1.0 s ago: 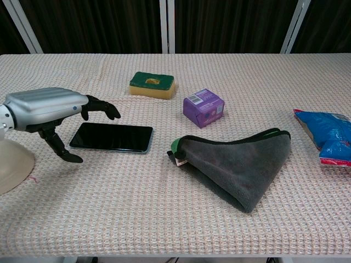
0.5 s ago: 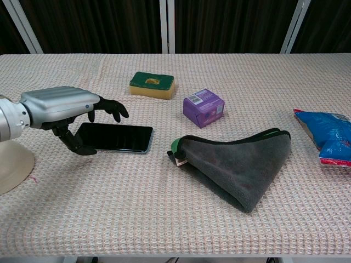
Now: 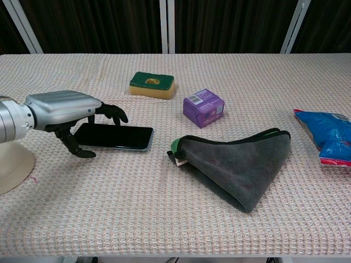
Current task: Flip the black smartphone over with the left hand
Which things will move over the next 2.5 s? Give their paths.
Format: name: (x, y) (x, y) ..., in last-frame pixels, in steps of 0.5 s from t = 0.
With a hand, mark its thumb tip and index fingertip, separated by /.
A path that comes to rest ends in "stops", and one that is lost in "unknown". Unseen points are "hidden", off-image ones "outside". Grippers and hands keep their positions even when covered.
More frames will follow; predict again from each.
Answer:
black smartphone with teal back: (113, 137) (114, 134) (116, 125) (117, 110) (118, 106) (121, 110)
five-fingered robot hand: (95, 156)/(127, 122) (100, 146)/(122, 126) (104, 131)/(113, 121) (108, 105)/(110, 99) (99, 85)/(105, 59) (86, 75)/(101, 17)

